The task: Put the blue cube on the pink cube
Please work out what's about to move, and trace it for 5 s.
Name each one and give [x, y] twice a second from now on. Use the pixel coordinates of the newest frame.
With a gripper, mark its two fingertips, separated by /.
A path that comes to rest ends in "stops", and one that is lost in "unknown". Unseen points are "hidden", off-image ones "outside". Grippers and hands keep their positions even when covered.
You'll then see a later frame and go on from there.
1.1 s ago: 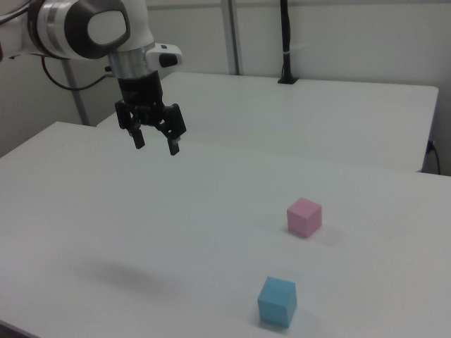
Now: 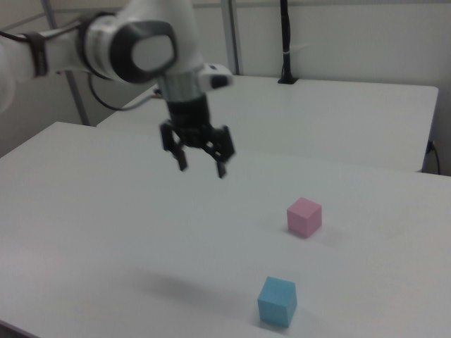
blue cube: [278, 301] [278, 301] [278, 301] [277, 301] [279, 265] [285, 216] [302, 199] [306, 192] [299, 193] [291, 195] [281, 191]
pink cube: [304, 217] [304, 217] [304, 217] [304, 217] [304, 217] [304, 217] [304, 217] [300, 217] [292, 219] [285, 220] [285, 220]
gripper: [223, 176]/[187, 170] [291, 243]/[251, 238] [295, 278]/[255, 273] [298, 295]/[259, 292] [296, 295]/[271, 294] [301, 213]/[276, 208] [320, 181]/[300, 176] [324, 193]/[304, 188] [310, 198]/[291, 190] [305, 198]/[287, 189] [295, 194]/[277, 185]

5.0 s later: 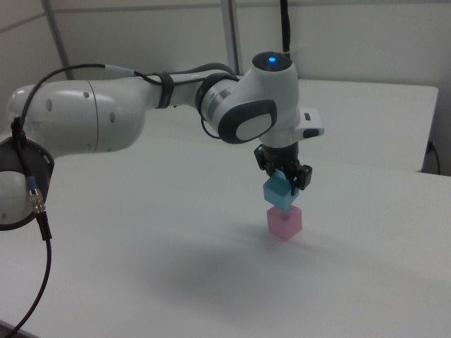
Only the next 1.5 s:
blue cube: [281, 191] [280, 194] [279, 197] [278, 200]
gripper: [295, 194]/[277, 185] [292, 202]/[275, 193] [297, 205]/[269, 190] [286, 173]/[255, 161]

